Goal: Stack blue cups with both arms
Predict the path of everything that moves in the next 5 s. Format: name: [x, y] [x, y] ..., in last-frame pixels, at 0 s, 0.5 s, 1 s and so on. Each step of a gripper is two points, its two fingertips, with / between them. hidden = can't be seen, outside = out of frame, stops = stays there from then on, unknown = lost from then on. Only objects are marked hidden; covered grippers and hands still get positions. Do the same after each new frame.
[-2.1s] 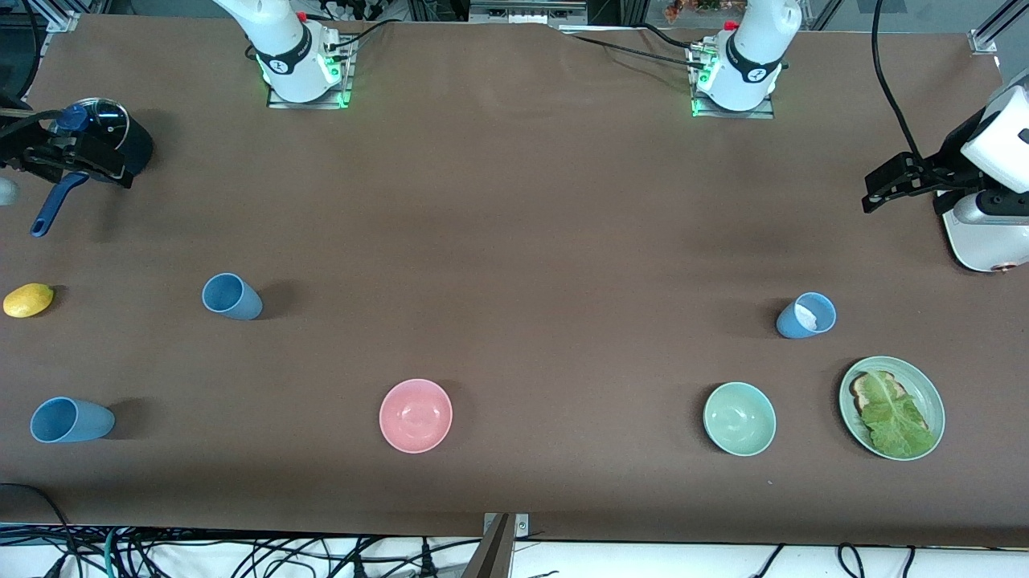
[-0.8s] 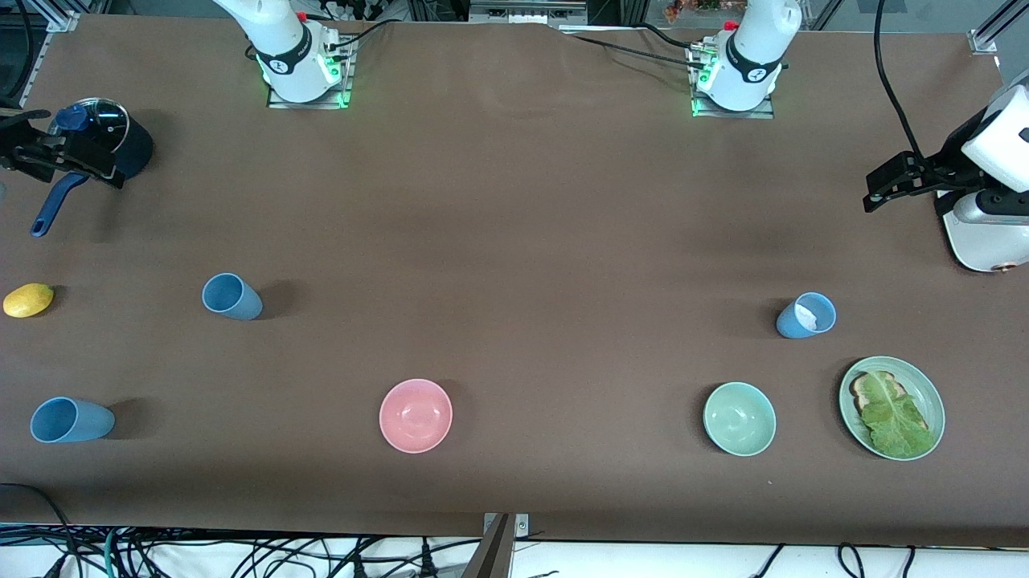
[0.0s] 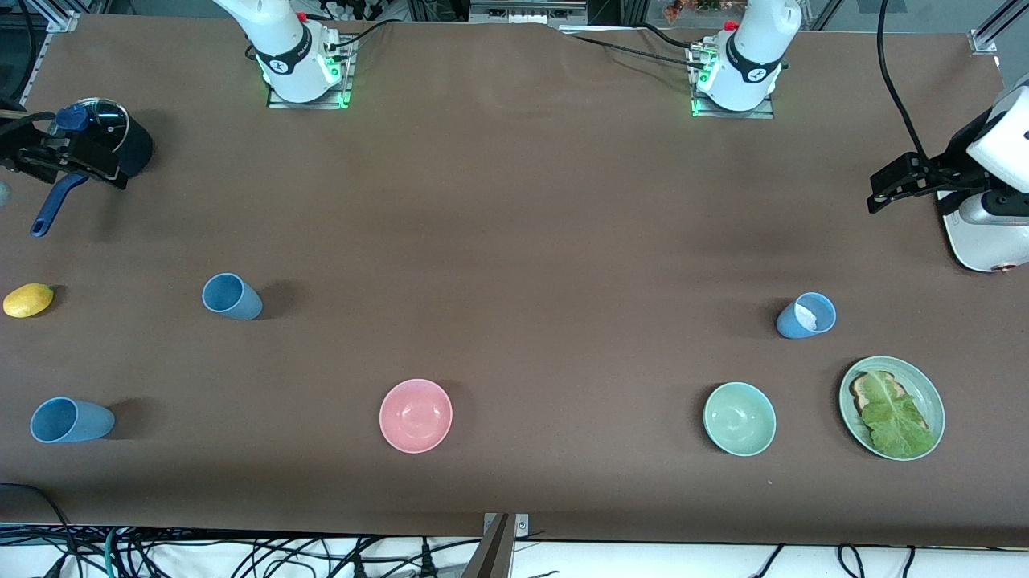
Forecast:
robot's left gripper: [872, 206]/[938, 208] [872, 206]/[938, 208] [877, 206]/[944, 209] [889, 211]/[956, 212] [919, 246]/[985, 253] [881, 270]/[939, 277] [851, 282]/[904, 289] [834, 287]/[884, 293] [829, 301]/[878, 307] [839, 316]/[888, 324] [823, 313]/[868, 318]
robot's right gripper: [57, 178]/[122, 184] [57, 178]/[122, 184] [57, 178]/[122, 184] [57, 178]/[122, 183] [58, 178]/[122, 183] [57, 178]/[122, 183] [66, 197]/[131, 195] [131, 258]/[172, 255] [149, 293]/[178, 289] [169, 316]/[194, 312] [178, 305]/[203, 300]

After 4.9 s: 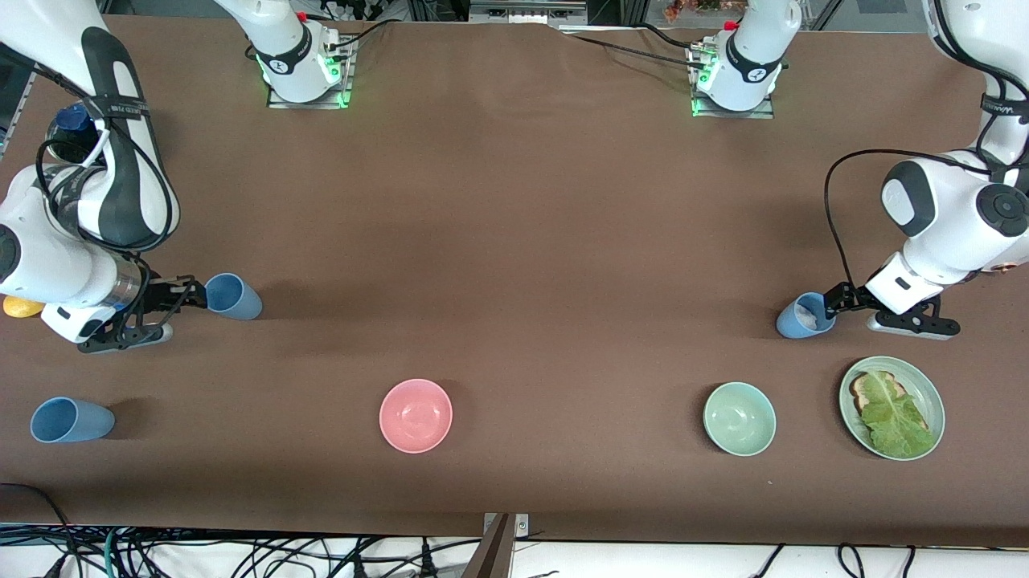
empty blue cup: [232, 297] [232, 297] [232, 297] [232, 297] [232, 297] [232, 297] [226, 297] [213, 292] [203, 277] [194, 261] [187, 245]
blue cup with white inside: [807, 315] [807, 315] [804, 310] [801, 306] [801, 305] [808, 308] [763, 304] [686, 283] [626, 273] [569, 266] [516, 259]
robot's left gripper: [829, 315]/[875, 322] [814, 306]/[858, 310] [809, 306]/[832, 308] [813, 307]/[816, 308] [813, 309]/[815, 309] [824, 311]/[827, 312] [778, 307]/[781, 307] [702, 284]/[705, 283] [615, 251]/[618, 250] [560, 234]/[562, 232] [528, 249]/[531, 248]
robot's right gripper: [176, 307]/[202, 303] [186, 300]/[210, 296] [191, 298]/[211, 295] [203, 297]/[205, 297] [203, 297]/[205, 297] [203, 297]/[205, 297] [196, 298]/[198, 298] [181, 294]/[183, 293] [160, 284]/[162, 283] [135, 262]/[138, 261] [151, 247]/[154, 247]

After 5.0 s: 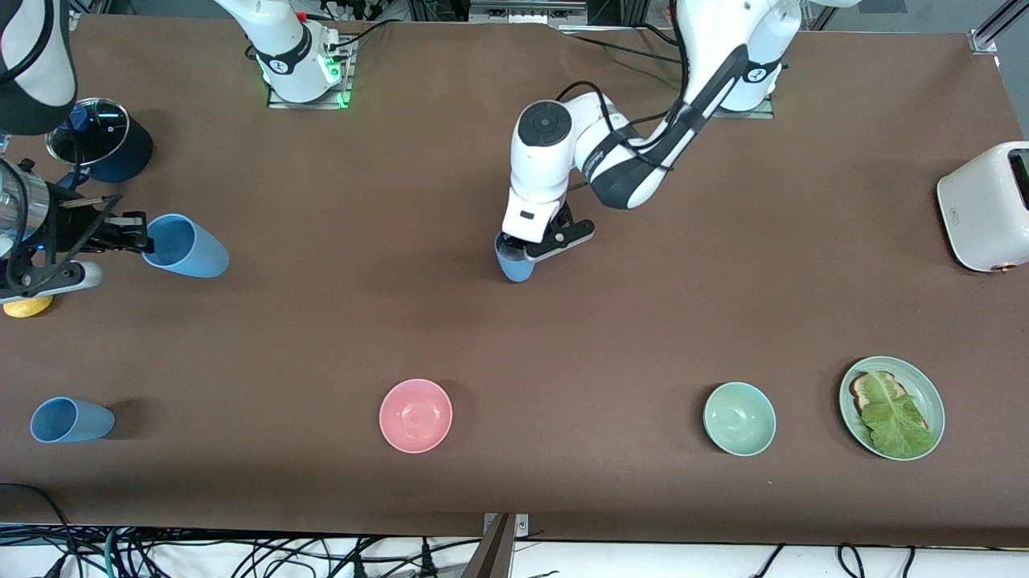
empty blue cup: [185, 246] [214, 243] [242, 240] [264, 238] [266, 238] [282, 235] [306, 234] [352, 231] [430, 227] [491, 233] [512, 246]
robot's left gripper: [530, 248]/[533, 247] [524, 259]/[526, 258] [527, 264]/[529, 262] [526, 265]/[529, 263] [512, 275]/[540, 262] [516, 275]/[551, 257] [540, 267]/[582, 242] [602, 261]/[653, 239] [723, 256]/[784, 245] [813, 260]/[877, 264] [858, 259]/[922, 269]
robot's right gripper: [148, 247]/[150, 247] [212, 240]/[214, 239] [227, 237]/[230, 237] [227, 237]/[230, 237] [227, 237]/[230, 237] [248, 232]/[251, 232] [266, 231]/[269, 231] [317, 227]/[319, 227] [399, 219]/[401, 219] [475, 216]/[477, 216] [486, 234]/[488, 234]

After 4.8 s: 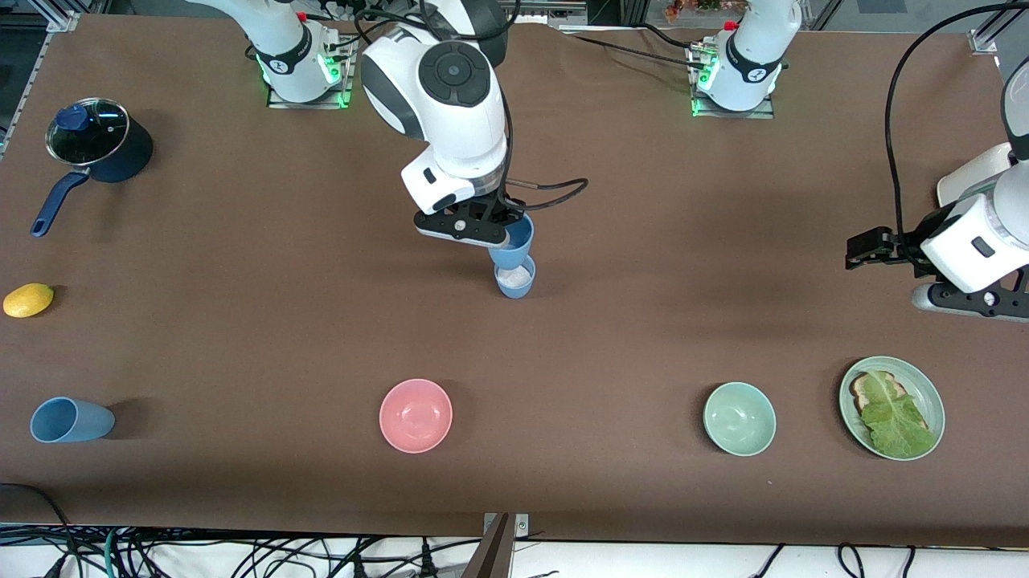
empty blue cup: [511, 241] [514, 256] [516, 264] stops
robot's left gripper: [849, 261]/[912, 269] [882, 239]/[950, 252] [907, 220]/[978, 235] [904, 220]/[977, 235] [905, 214]/[979, 228] [906, 214]/[979, 228] [901, 208]/[973, 221] [889, 209]/[958, 223] [864, 212]/[930, 222] [865, 212]/[930, 222] [877, 213]/[943, 221]
robot's right gripper: [484, 228]/[486, 229] [487, 241]/[489, 242] [495, 248]/[497, 249] [492, 252]/[495, 253] [492, 253]/[495, 254] [490, 253]/[496, 254] [464, 247]/[489, 252] [328, 226]/[388, 230] [156, 197]/[221, 200] [85, 195]/[148, 203] [81, 194]/[145, 203]

